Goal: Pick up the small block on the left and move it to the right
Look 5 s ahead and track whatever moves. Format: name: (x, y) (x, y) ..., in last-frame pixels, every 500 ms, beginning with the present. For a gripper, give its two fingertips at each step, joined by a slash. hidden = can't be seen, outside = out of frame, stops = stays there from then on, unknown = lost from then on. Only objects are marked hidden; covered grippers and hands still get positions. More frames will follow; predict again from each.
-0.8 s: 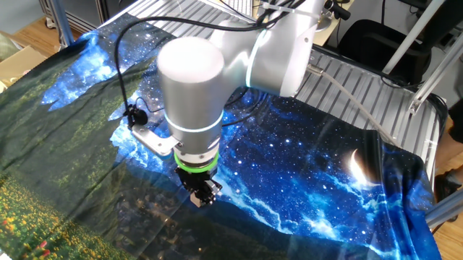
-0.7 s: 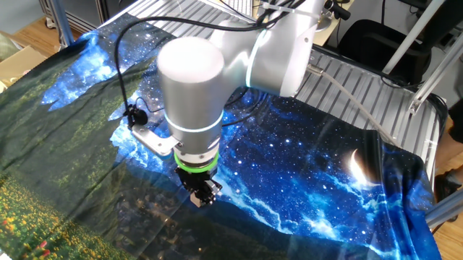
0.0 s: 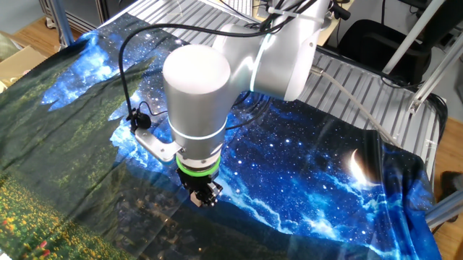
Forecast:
gripper: (204, 203)/(193, 194) (204, 204)/(193, 194) (204, 194)/(193, 185) (202, 184)/(190, 175) (201, 182)/(190, 173) (196, 178)/(195, 178) stops

